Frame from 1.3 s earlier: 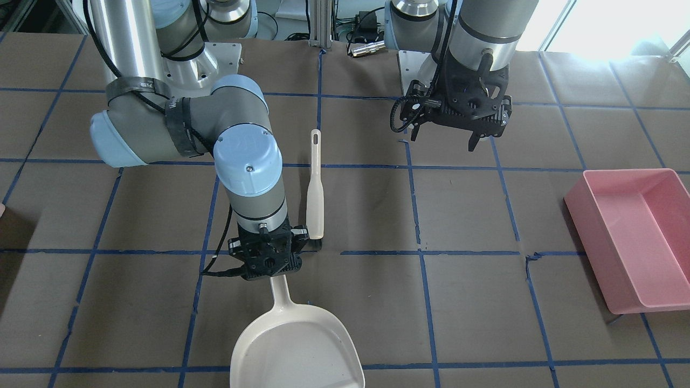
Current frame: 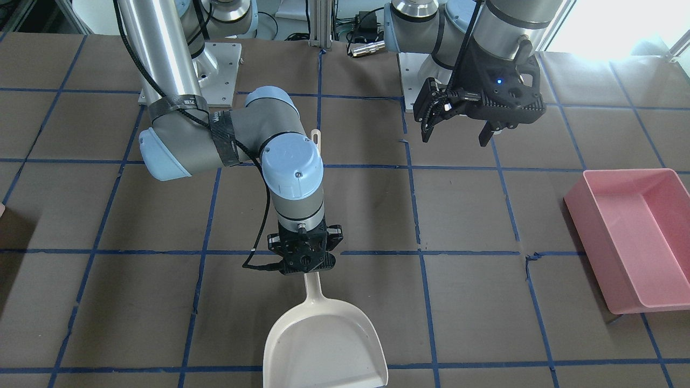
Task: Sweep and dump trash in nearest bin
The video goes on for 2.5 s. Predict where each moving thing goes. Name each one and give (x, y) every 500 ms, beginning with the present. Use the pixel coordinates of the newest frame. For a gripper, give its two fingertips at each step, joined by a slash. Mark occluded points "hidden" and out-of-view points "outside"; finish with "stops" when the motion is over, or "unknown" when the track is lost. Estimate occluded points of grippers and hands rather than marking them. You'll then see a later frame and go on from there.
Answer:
robot's right gripper: (317, 257)/(302, 259) (318, 257)/(294, 260) (302, 258)/(264, 263) (231, 240)/(187, 243) (202, 168)/(148, 170) (198, 133)/(139, 135)

